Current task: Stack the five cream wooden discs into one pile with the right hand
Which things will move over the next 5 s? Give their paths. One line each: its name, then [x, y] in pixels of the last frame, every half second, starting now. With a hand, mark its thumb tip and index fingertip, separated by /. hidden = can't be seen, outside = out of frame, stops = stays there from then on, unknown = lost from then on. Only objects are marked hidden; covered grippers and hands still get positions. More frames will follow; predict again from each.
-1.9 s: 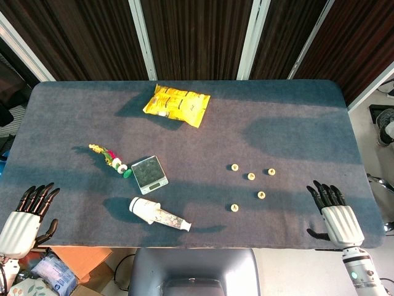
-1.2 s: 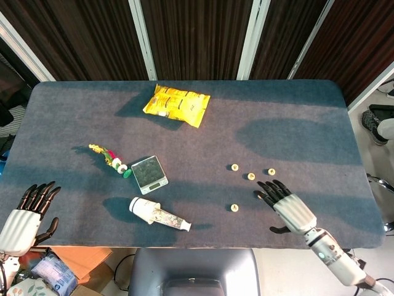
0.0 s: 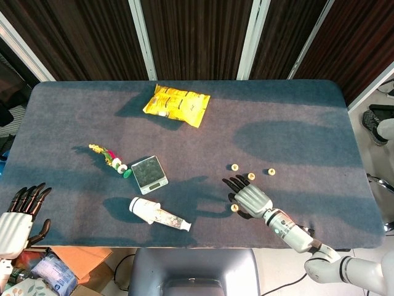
cream wooden disc: [235, 208] [235, 208] [242, 200] [256, 196] [262, 195] stops
right robot hand: [238, 212]/[231, 201] [237, 213]/[232, 204] [243, 204]/[239, 195] [256, 201]/[253, 191] [263, 200]/[260, 190] [263, 199]/[261, 190] [263, 199]/[257, 186] [267, 197]/[259, 181] [260, 205]/[252, 189] [265, 205]/[258, 192] [267, 198]/[259, 181]

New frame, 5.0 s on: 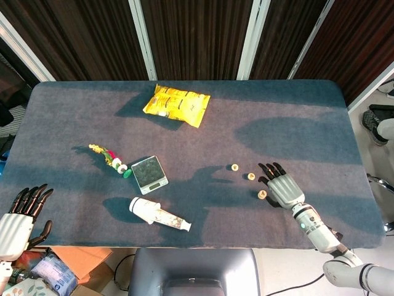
cream wooden disc: [272, 171] [272, 171] [272, 173] [272, 174] [260, 184] [262, 194] stops
right robot hand: [267, 198]/[259, 181] [272, 185]/[267, 169] [274, 179]/[271, 167] [273, 179]/[270, 168] [262, 190]/[258, 179] [264, 199]/[260, 188] [265, 198]/[261, 188] [266, 196]/[260, 182] [264, 182]/[258, 168] [255, 178]/[251, 165] [253, 181]/[249, 169]

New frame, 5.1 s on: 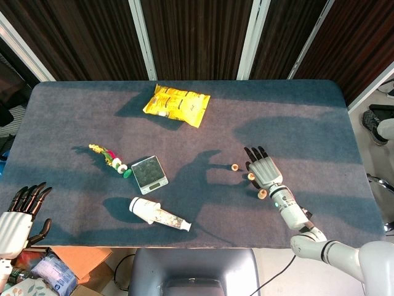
cream wooden disc: [251, 176] [252, 177] [249, 176] [256, 187] [265, 192] [265, 192] [264, 191] hidden hidden hidden hidden
right robot hand: [253, 181]/[249, 170] [253, 182]/[250, 172] [251, 181]/[248, 171] [257, 193]/[255, 182] [267, 197]/[264, 186] [264, 192]/[260, 179] [259, 177]/[254, 160] [246, 172]/[241, 158] [237, 173]/[234, 163] [236, 173]/[233, 164] [237, 178]/[234, 168]

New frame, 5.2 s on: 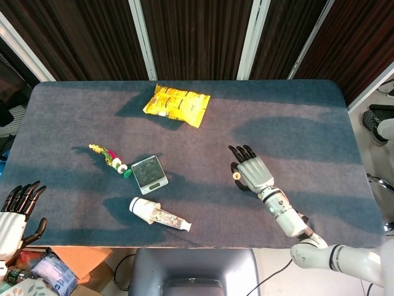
cream wooden disc: [236, 176] [263, 188] [269, 187] [264, 190] [262, 191] [262, 191] hidden [263, 190] stops
right robot hand: [237, 181]/[234, 171] [263, 194]/[260, 184] [269, 193]/[266, 183] [266, 195]/[260, 183] [263, 197]/[255, 181] [262, 202]/[253, 186] [262, 208]/[253, 192] [266, 207]/[257, 192] [267, 206]/[258, 190] [268, 204]/[259, 188] [273, 204]/[264, 181]

